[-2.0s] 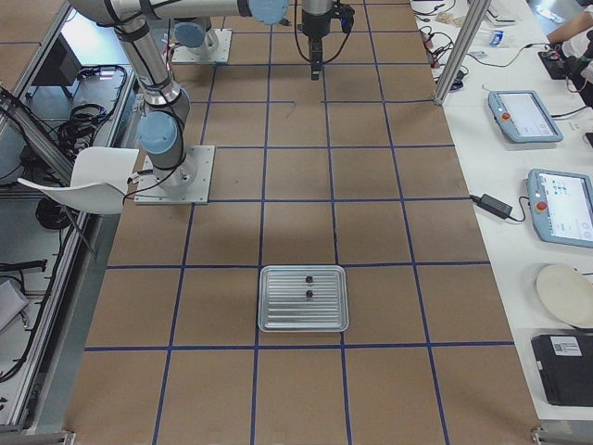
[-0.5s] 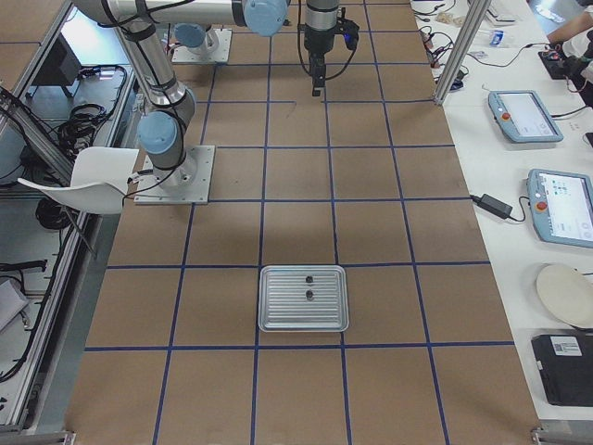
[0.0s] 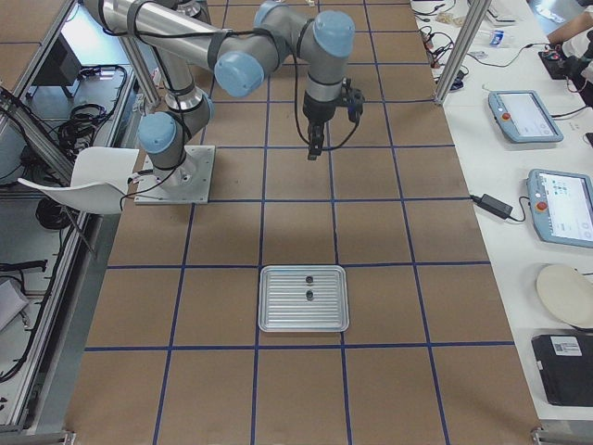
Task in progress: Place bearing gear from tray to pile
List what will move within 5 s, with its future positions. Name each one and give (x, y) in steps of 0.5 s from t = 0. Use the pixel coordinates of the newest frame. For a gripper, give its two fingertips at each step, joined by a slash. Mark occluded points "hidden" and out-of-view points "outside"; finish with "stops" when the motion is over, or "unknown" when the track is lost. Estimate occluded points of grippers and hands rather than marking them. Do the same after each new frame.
robot's right gripper: (311, 133)/(312, 158) (314, 210)/(313, 239) (314, 251)/(318, 279) (309, 271)/(314, 298) (308, 272)/(312, 297) (308, 272)/(312, 297) (308, 273)/(314, 296) (307, 275)/(320, 298) (308, 275)/(322, 293) (309, 275)/(321, 290) (307, 273)/(317, 286)

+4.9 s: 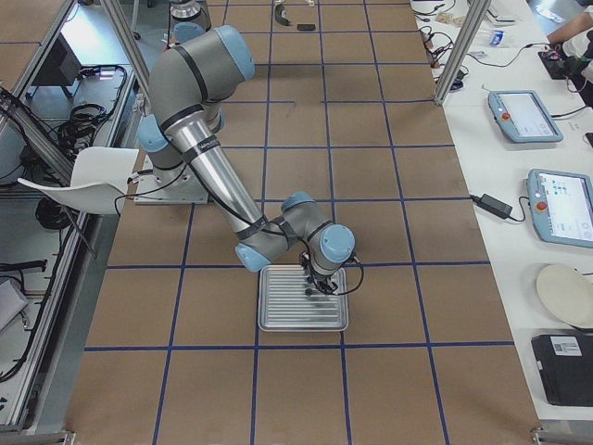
small black bearing gear: (309, 279) (309, 279) (309, 279) (310, 279) (322, 220) (334, 160) (327, 132) (315, 110) (304, 91) hidden hidden
robot's left gripper: outside outside outside outside outside outside outside outside outside outside/(316, 11) (313, 41)/(313, 54)
robot's right gripper: (307, 274)/(318, 287) (307, 273)/(316, 284) (308, 274)/(316, 284) (310, 276)/(314, 282) (330, 241)/(334, 247) (337, 163)/(339, 168) (322, 102)/(321, 106) (303, 87)/(302, 91) (317, 88)/(315, 98) (335, 119)/(332, 137) (327, 191)/(326, 215)

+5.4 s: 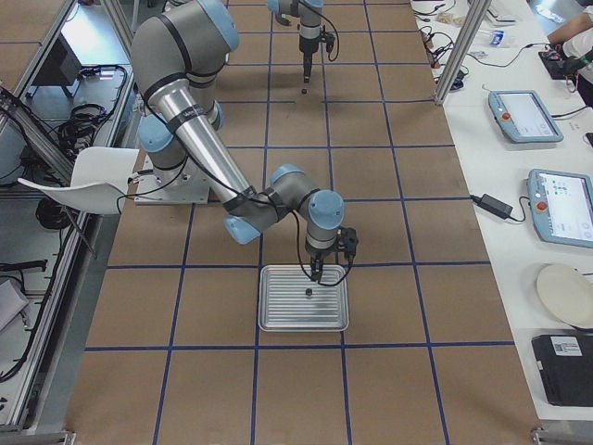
small black bearing gear: (304, 91) (304, 91) (304, 91) (304, 92) (315, 68) (326, 44) hidden hidden hidden hidden hidden
small black bearing gear: (309, 293) (309, 293) hidden hidden hidden hidden (340, 215) (331, 182) (320, 138) (309, 95) (309, 95)
robot's left gripper: (307, 67)/(307, 79) (304, 77)/(303, 89) (304, 82)/(303, 91) (305, 85)/(304, 92) (308, 83)/(308, 87) (326, 46)/(326, 49) (328, 6)/(328, 9) outside (310, 5)/(310, 8) (305, 12)/(305, 15) (303, 12)/(303, 15)
robot's right gripper: (316, 248)/(315, 275) (313, 271)/(312, 298) (312, 279)/(312, 302) (311, 285)/(312, 297) (309, 288)/(310, 296) (310, 286)/(311, 294) (334, 235)/(335, 241) (343, 142)/(344, 146) (317, 93)/(317, 97) (309, 90)/(309, 94) (330, 86)/(329, 100)

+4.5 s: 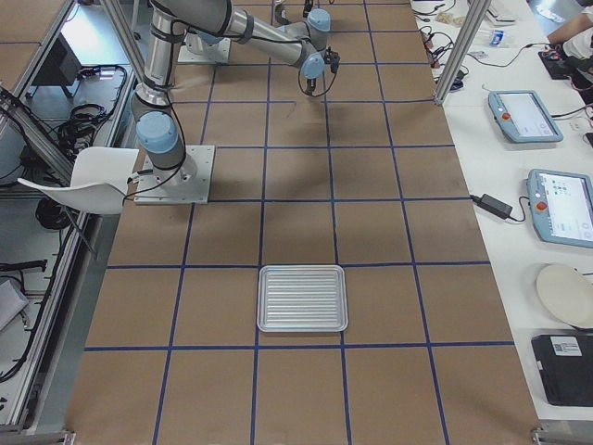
robot's left gripper: (305, 12)/(305, 15) (303, 12)/(303, 15) (304, 9)/(304, 15) outside/(313, 9) (324, 7)/(325, 19) (322, 38)/(322, 51) (313, 61)/(313, 74) (312, 77)/(313, 90) (311, 86)/(312, 97) stops
robot's right gripper: (309, 90)/(309, 94) (329, 86)/(329, 100) (354, 103)/(359, 122) (361, 137)/(369, 157) (359, 149)/(368, 170) stops

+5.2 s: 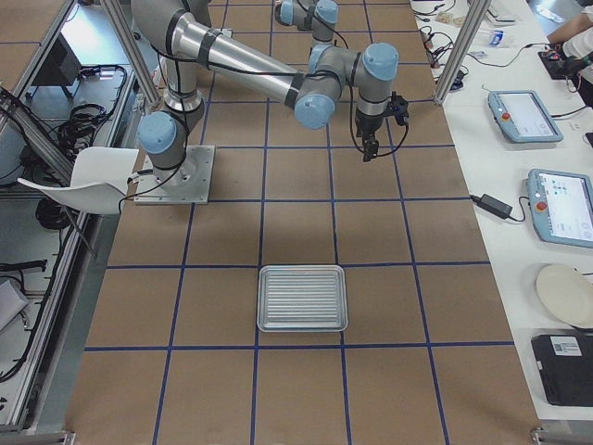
robot's left gripper: (313, 87)/(313, 90) (329, 52)/(329, 55) (328, 14)/(328, 16) outside (311, 3)/(310, 5) (306, 8)/(306, 10) (306, 10)/(305, 12) (306, 10)/(306, 12) (305, 12)/(305, 14) (305, 10)/(304, 14) (307, 3)/(305, 11)
robot's right gripper: (360, 138)/(366, 161) (351, 119)/(353, 143) (338, 98)/(342, 119) (329, 79)/(333, 99) (326, 71)/(330, 91) stops

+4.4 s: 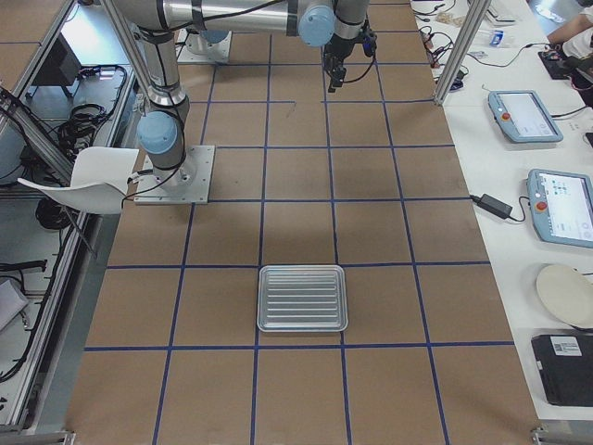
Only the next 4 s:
robot's left gripper: (305, 11)/(304, 14) (305, 7)/(304, 13) outside/(308, 5) outside outside outside outside stops

